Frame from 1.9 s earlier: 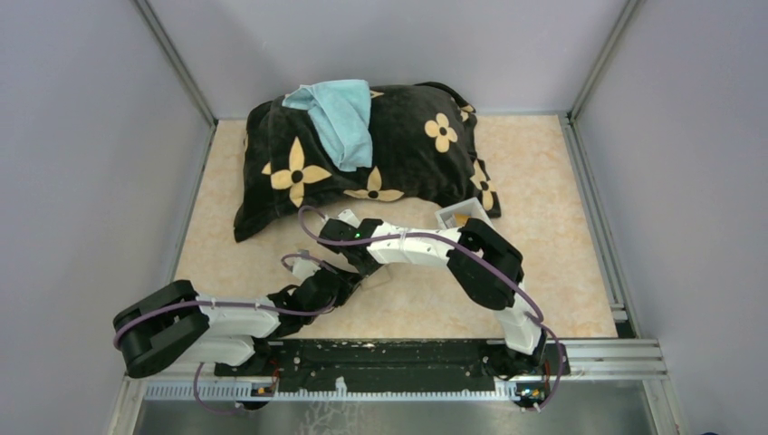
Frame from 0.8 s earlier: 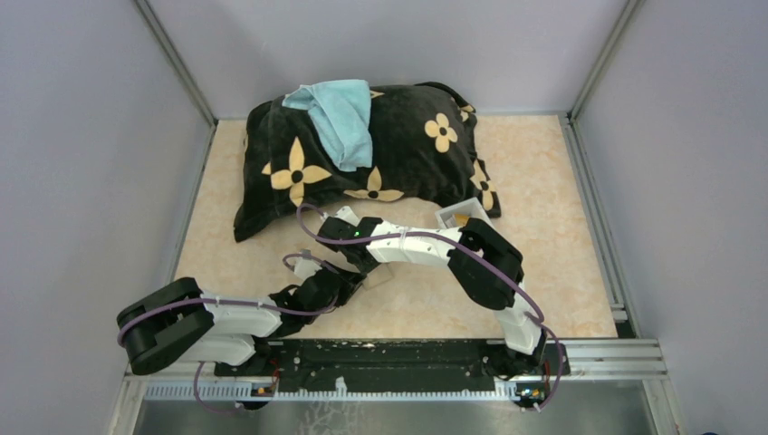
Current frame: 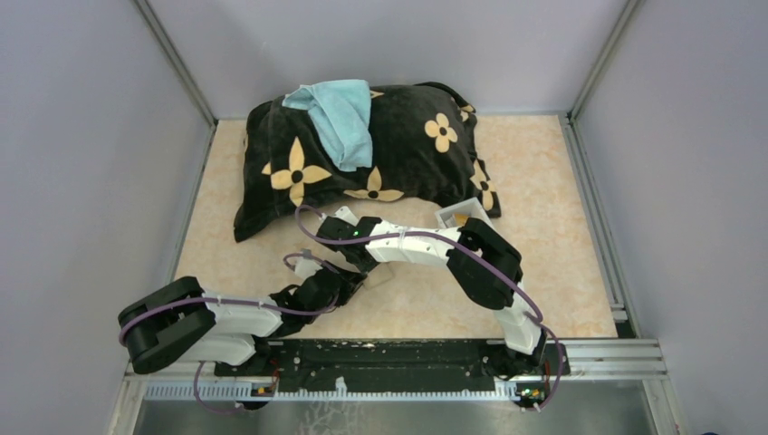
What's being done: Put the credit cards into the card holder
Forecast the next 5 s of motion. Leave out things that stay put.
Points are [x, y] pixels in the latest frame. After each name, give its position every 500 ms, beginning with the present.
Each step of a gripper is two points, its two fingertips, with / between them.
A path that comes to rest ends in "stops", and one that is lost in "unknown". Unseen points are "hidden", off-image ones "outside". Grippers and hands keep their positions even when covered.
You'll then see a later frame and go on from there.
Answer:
robot's right gripper: [375, 260]/[376, 259] [374, 260]/[375, 259] [373, 261]/[374, 260] [372, 261]/[373, 260] [373, 264]/[375, 261] [371, 265]/[377, 259] [368, 254]/[377, 248] [395, 244]/[405, 241] [390, 251]/[399, 250] [384, 247]/[393, 247] [384, 252]/[393, 253]

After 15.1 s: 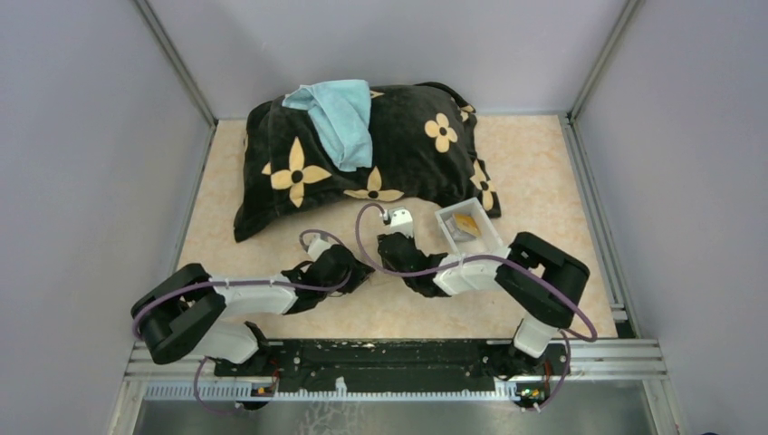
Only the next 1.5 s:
robot's left gripper: [365, 275]/[370, 270] [348, 281]/[359, 271] [321, 282]/[341, 270] [304, 248]/[336, 238]
robot's right gripper: [385, 253]/[398, 249] [397, 253]/[411, 248] [410, 254]/[425, 249] [457, 227]/[493, 228]

